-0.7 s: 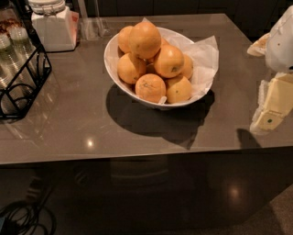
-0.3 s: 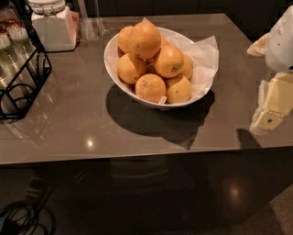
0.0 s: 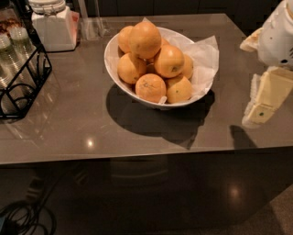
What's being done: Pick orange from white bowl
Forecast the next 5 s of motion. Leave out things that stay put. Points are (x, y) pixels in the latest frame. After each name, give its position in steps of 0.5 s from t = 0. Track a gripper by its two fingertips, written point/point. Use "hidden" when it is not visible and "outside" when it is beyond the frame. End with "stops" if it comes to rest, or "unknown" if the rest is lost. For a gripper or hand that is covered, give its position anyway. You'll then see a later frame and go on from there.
robot gripper: (249, 124)/(241, 46) (232, 111)/(225, 38) (218, 97)/(214, 29) (193, 76)/(188, 12) (177, 65)/(173, 6) (166, 61)/(162, 5) (154, 56)/(152, 4) (151, 58)/(148, 12) (148, 60)/(145, 20) (145, 60)/(142, 26) (144, 58)/(141, 31)

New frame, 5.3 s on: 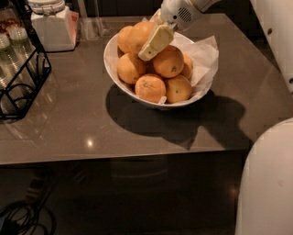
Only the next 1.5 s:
orange: (144, 39) (149, 30) (162, 27) (170, 29)
robot gripper: (143, 56)/(140, 34) (150, 49)/(146, 25) (160, 51)/(157, 21) (166, 57)/(163, 22)

